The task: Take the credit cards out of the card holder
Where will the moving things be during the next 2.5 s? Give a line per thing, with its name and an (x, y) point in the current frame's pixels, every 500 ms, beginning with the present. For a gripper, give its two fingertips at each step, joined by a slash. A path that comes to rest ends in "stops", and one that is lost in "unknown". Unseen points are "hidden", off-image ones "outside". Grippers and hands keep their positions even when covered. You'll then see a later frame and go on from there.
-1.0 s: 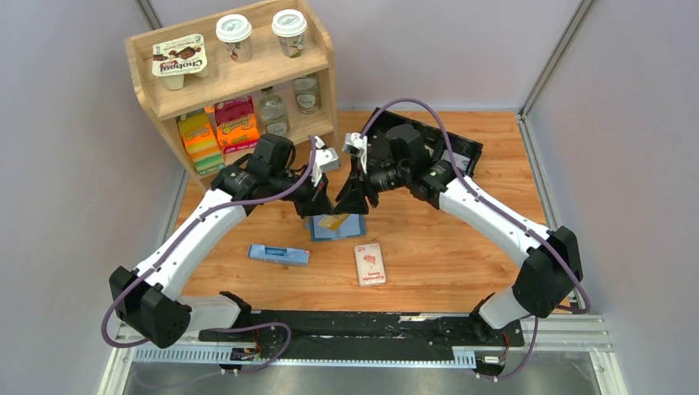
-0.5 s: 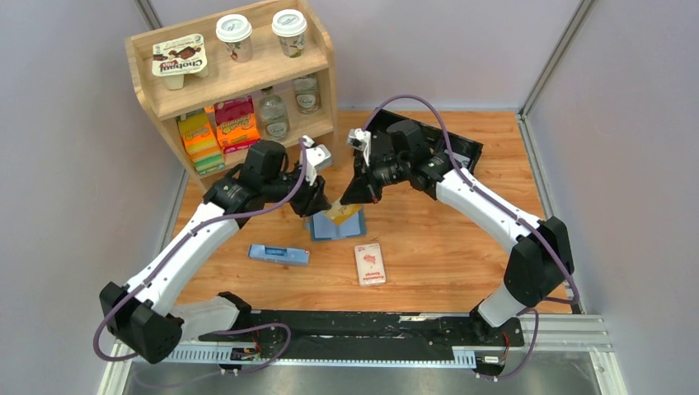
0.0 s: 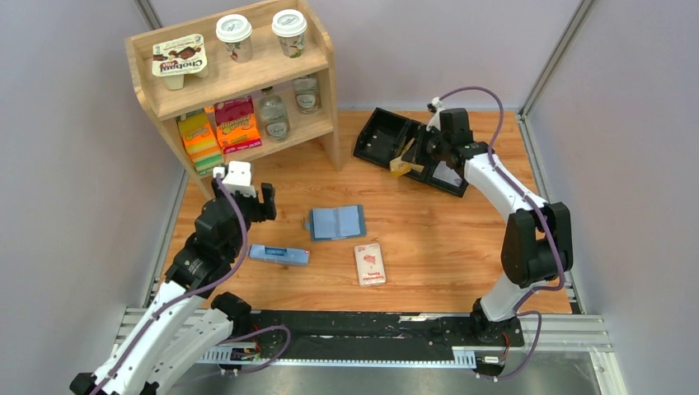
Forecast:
gold credit card: (406, 167) (414, 157) stops
robot's right gripper: (403, 158)/(403, 158) (418, 143)/(418, 143) (419, 141)/(434, 147) (347, 193)/(368, 188) (341, 224)/(359, 217) (348, 220)/(355, 217)

